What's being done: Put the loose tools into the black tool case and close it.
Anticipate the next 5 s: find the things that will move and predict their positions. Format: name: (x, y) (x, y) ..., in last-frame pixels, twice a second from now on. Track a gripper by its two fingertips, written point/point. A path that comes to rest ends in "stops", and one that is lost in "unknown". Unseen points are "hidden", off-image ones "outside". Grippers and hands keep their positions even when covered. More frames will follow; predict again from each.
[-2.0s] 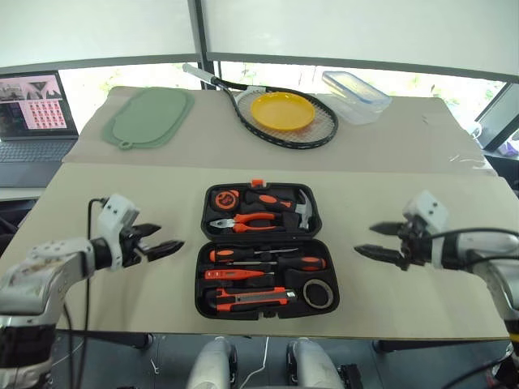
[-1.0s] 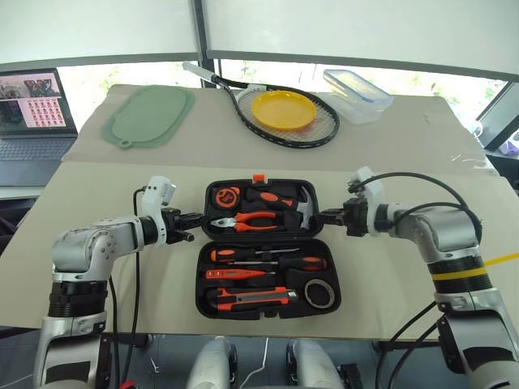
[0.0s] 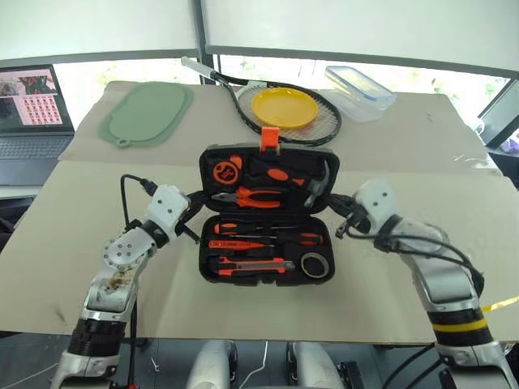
black tool case: (268, 216) (264, 247) (264, 250) (268, 246) (280, 241) (280, 241) (280, 241) (277, 239) (275, 237) stops
left gripper: (209, 196)/(204, 192) (190, 229)/(169, 216) (173, 219)/(167, 211) (202, 230)/(200, 225) (231, 237)/(229, 234) (252, 234)/(250, 230) (259, 236)/(257, 233) (263, 236)/(261, 233) (267, 236)/(265, 233) stops
right gripper: (324, 199)/(329, 195) (333, 245)/(346, 224) (337, 330)/(337, 318) (317, 278)/(318, 272) (326, 261)/(327, 258) (326, 269)/(328, 266) (308, 275)/(310, 271) (309, 267)/(310, 264) (309, 260)/(311, 257) (315, 259)/(317, 256) (311, 259)/(313, 256)

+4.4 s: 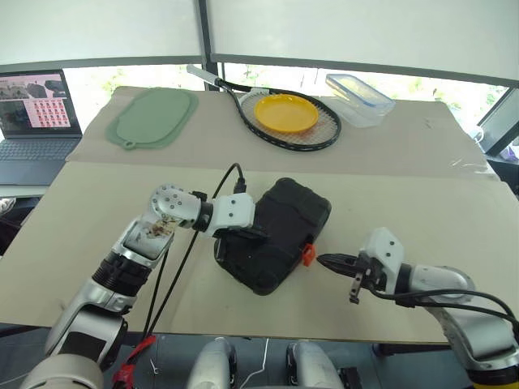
right gripper: (316, 259)/(318, 256) (312, 259)/(314, 256) (308, 259)/(310, 255) (304, 259)/(307, 255) (301, 256)/(303, 253) (308, 269)/(310, 266) (299, 261)/(302, 257) (304, 250)/(306, 247) (314, 252)/(320, 243) (309, 254)/(317, 243) (304, 255)/(313, 243)

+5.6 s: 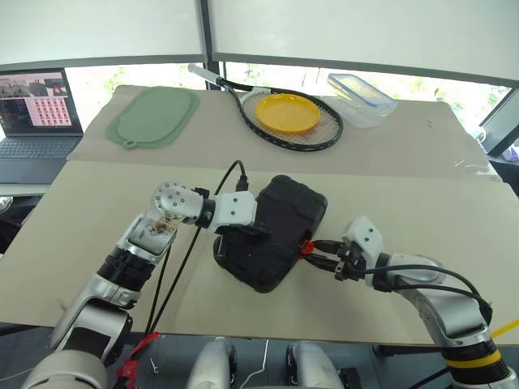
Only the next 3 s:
left gripper: (272, 233)/(269, 229) (272, 232)/(269, 229) (272, 233)/(269, 229) (272, 233)/(269, 229) (267, 232)/(264, 227) (241, 235)/(239, 220) (216, 237)/(214, 214)
right gripper: (302, 256)/(311, 243) (303, 255)/(312, 242) (315, 259)/(325, 243) (308, 262)/(313, 254) (306, 259)/(309, 254) (331, 257)/(336, 241) (357, 254)/(363, 228)

